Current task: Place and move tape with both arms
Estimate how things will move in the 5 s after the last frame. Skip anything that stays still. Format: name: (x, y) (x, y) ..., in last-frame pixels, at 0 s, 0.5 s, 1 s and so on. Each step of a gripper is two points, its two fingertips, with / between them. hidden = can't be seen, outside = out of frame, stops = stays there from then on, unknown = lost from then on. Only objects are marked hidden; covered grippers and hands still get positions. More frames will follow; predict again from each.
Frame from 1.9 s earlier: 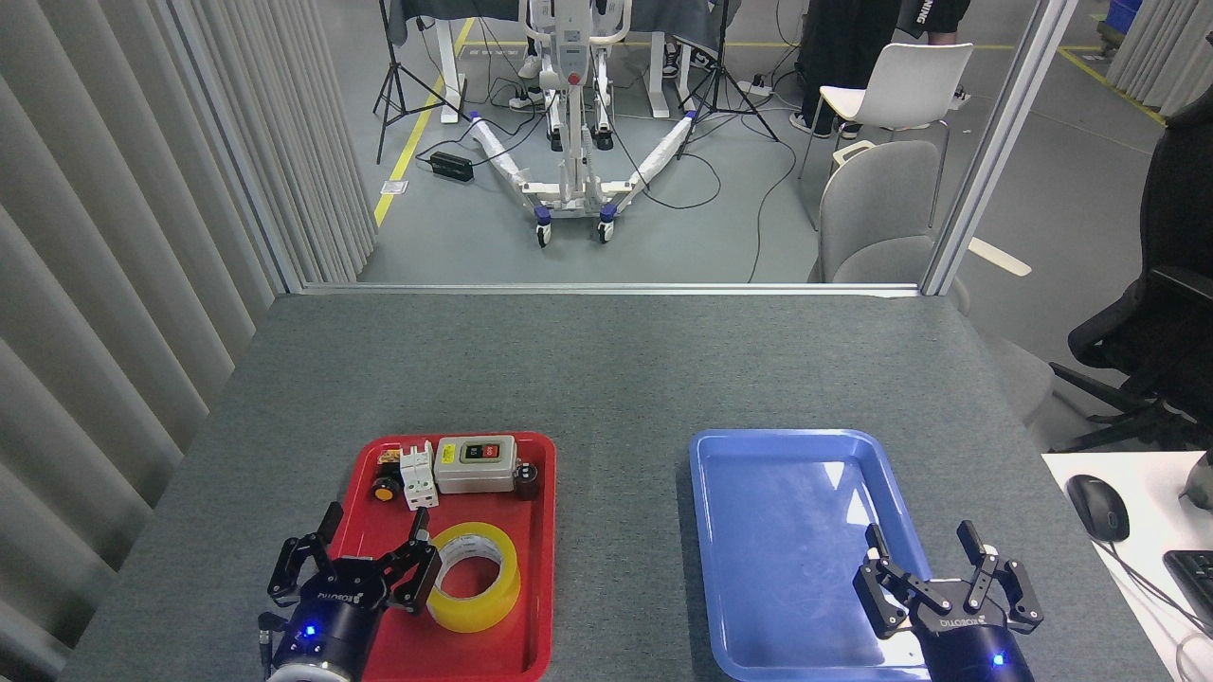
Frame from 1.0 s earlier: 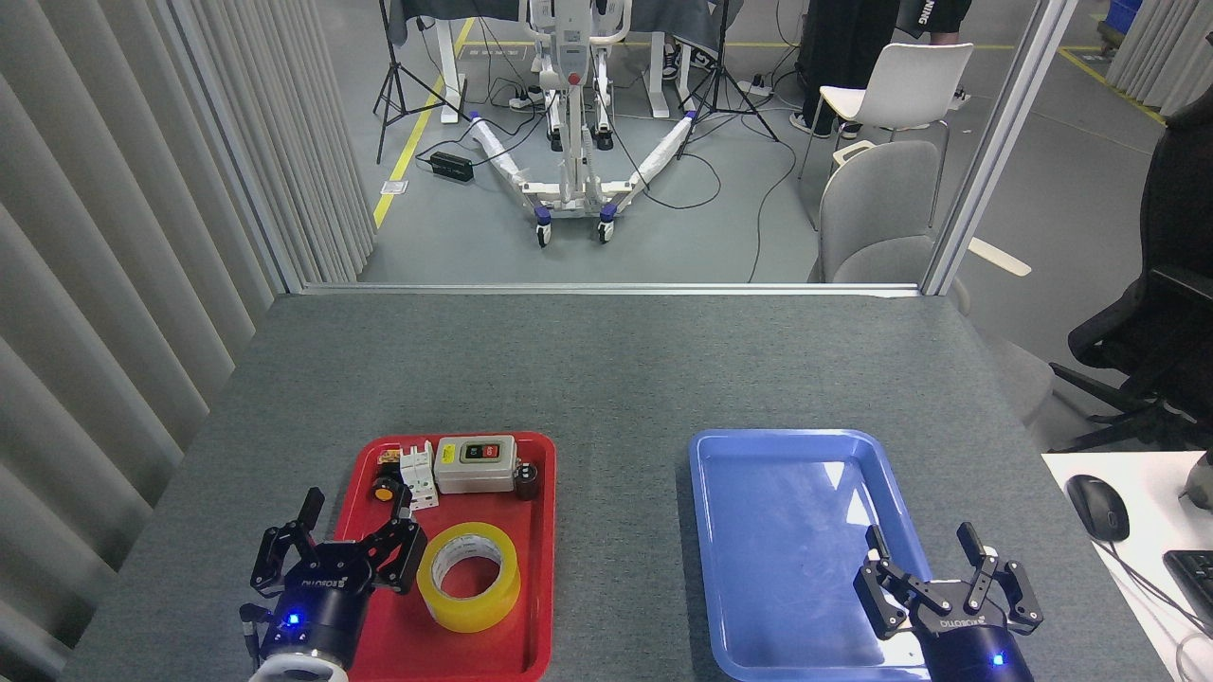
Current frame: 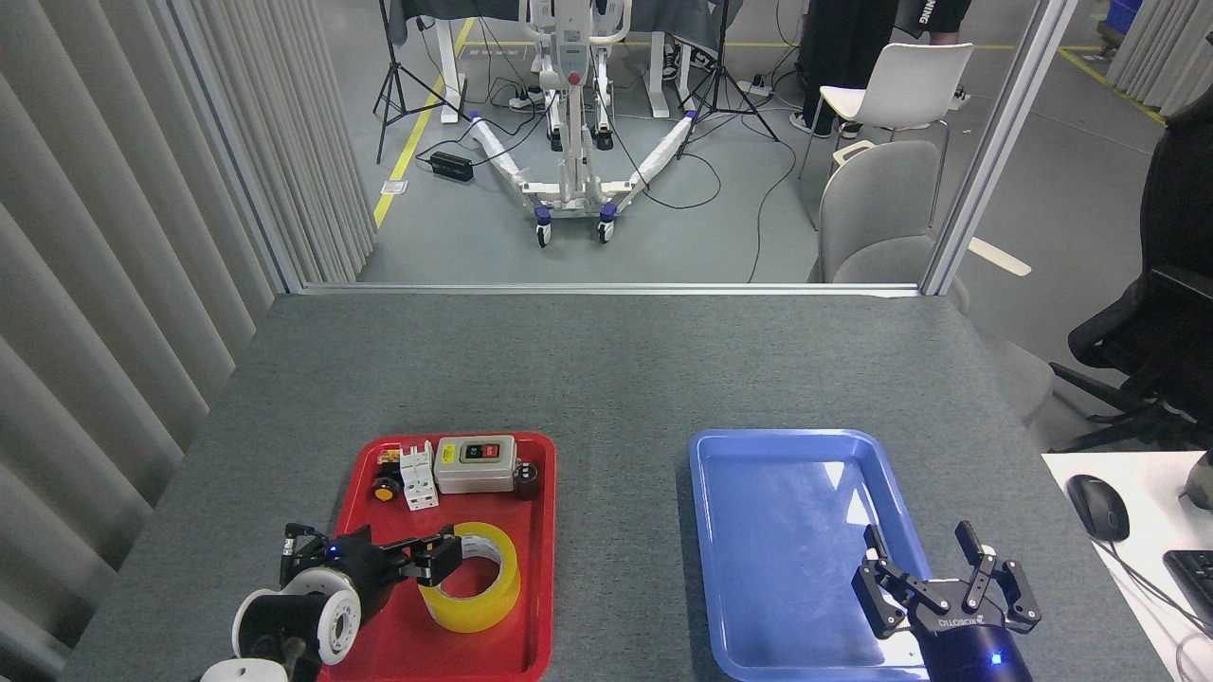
yellow tape roll: (470, 576) (470, 576) (470, 576) (470, 576) (470, 576) (470, 576) (472, 577) (479, 580) (485, 555) (515, 516) (572, 530)
robot's left gripper: (370, 531)/(446, 528) (371, 535)/(448, 545) (385, 551)/(459, 563) (398, 559)/(470, 573) (405, 564)/(458, 575) (413, 570)/(450, 578) (424, 572)/(457, 581) (442, 573)/(453, 576) (446, 571)/(446, 571) (485, 512)/(485, 512) (573, 551)/(573, 551)
robot's right gripper: (956, 525)/(872, 529) (956, 525)/(872, 529) (956, 532)/(871, 535) (960, 534)/(875, 537) (984, 510)/(898, 511) (973, 507)/(887, 508) (963, 520)/(878, 522) (955, 528)/(871, 531) (946, 533)/(862, 535) (959, 511)/(873, 519) (913, 489)/(843, 511)

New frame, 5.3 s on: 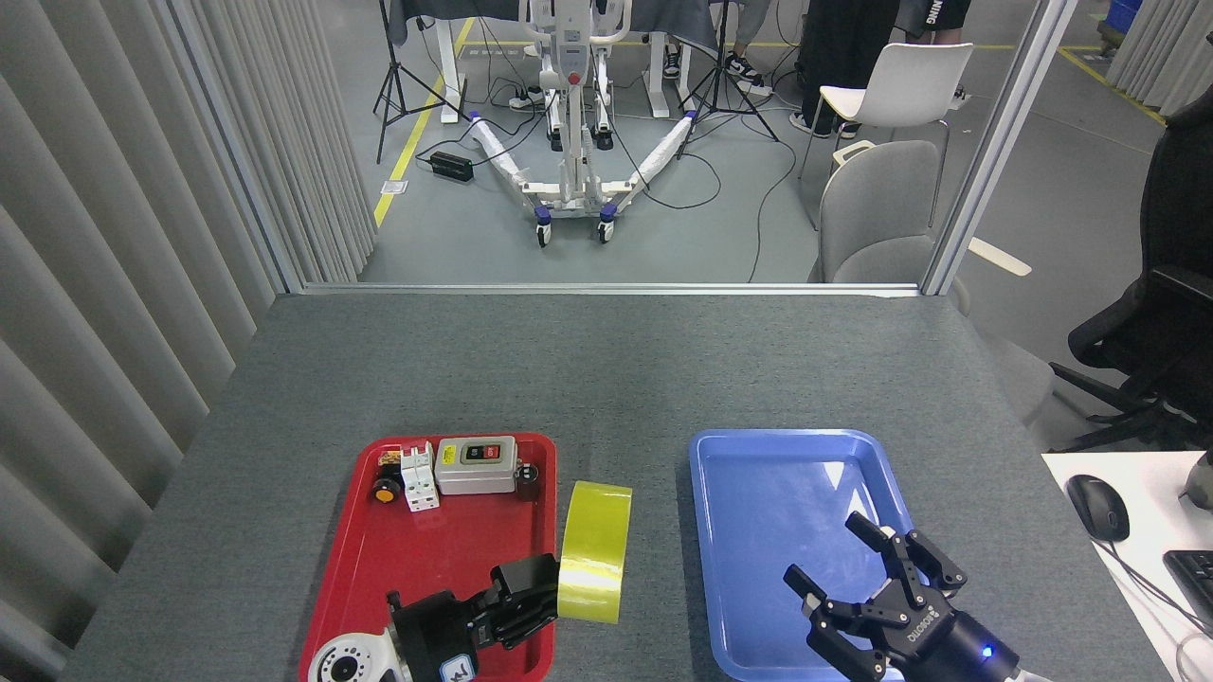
yellow tape roll: (595, 551) (590, 565) (582, 572) (576, 577) (566, 578) (559, 577) (555, 570) (555, 565) (625, 534) (764, 508) (822, 524)
robot's left gripper: (597, 565)/(597, 565) (596, 574)/(596, 574) (586, 582)/(586, 582) (581, 585)/(581, 585) (574, 586)/(574, 586) (567, 585)/(567, 585) (557, 591)/(557, 580) (513, 582)/(510, 579) (433, 538)/(437, 533) (277, 486)/(352, 476) (340, 496)/(425, 494)
robot's right gripper: (844, 521)/(788, 572) (741, 530)/(709, 605) (655, 498)/(621, 559) (601, 509)/(578, 551) (600, 518)/(583, 546) (591, 528)/(578, 549) (588, 527)/(579, 543) (590, 522)/(580, 538) (628, 508)/(620, 520) (835, 476)/(823, 479) (884, 525)/(870, 524)

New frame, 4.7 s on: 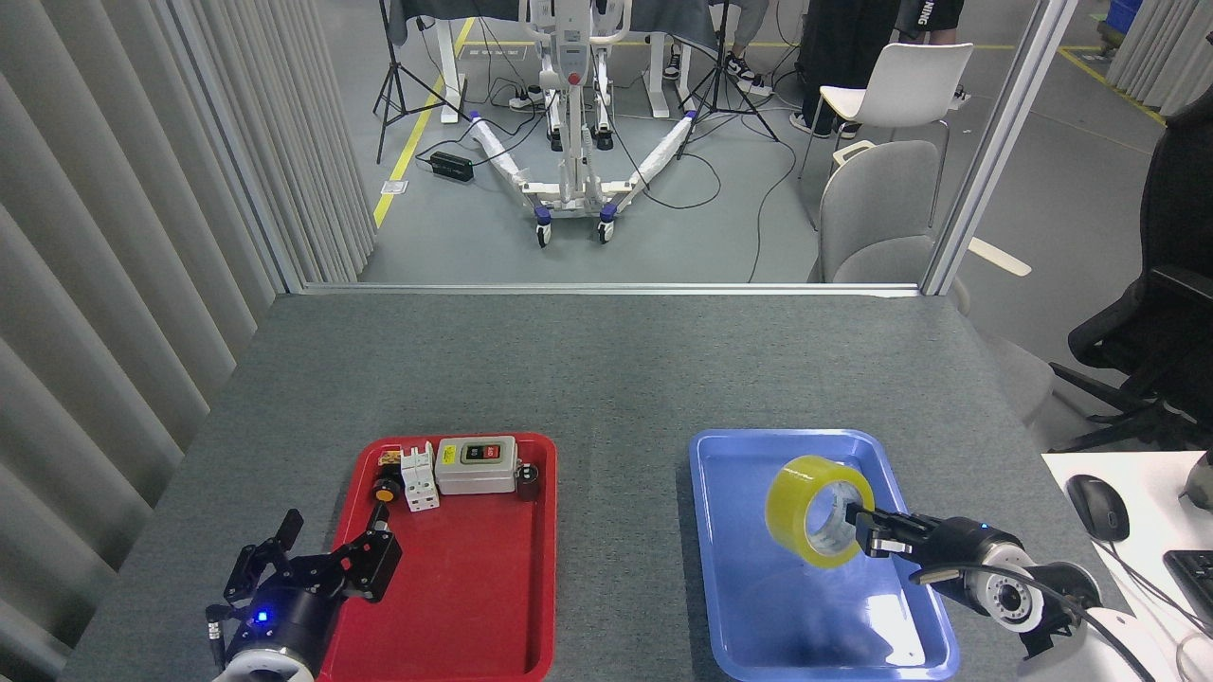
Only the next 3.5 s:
robot's left gripper: (300, 510)/(379, 502) (392, 501)/(474, 506) (394, 483)/(478, 490) (396, 488)/(479, 495) (383, 496)/(465, 506) (377, 500)/(458, 511) (359, 490)/(439, 498) (349, 484)/(428, 489)
robot's right gripper: (865, 509)/(852, 509) (872, 533)/(857, 532) (865, 532)/(841, 530) (870, 519)/(836, 516) (942, 439)/(870, 440) (992, 497)/(903, 501) (992, 512)/(906, 519) (983, 530)/(900, 534)

